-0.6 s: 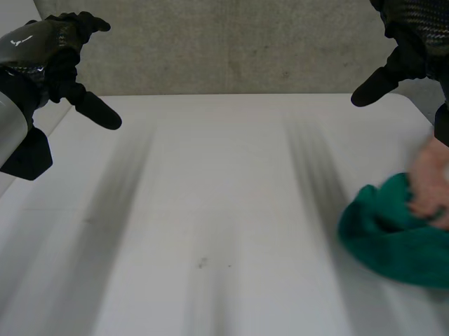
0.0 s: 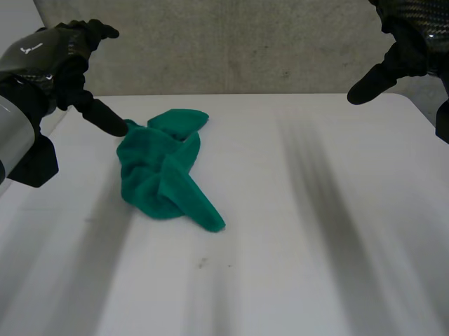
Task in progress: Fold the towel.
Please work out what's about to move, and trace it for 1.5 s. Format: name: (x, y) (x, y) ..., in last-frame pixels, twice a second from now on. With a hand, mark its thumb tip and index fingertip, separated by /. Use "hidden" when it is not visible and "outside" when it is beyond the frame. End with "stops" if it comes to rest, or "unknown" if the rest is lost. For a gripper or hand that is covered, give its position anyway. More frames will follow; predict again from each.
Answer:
green towel: (167, 167) (167, 167) (169, 133) (185, 110)
left robot hand: (125, 132)/(119, 34) (158, 171)/(161, 118) (170, 127)/(175, 103) outside
right robot hand: (350, 100)/(347, 0) (327, 143)/(303, 61) (336, 150)/(317, 80) (269, 168)/(264, 110)

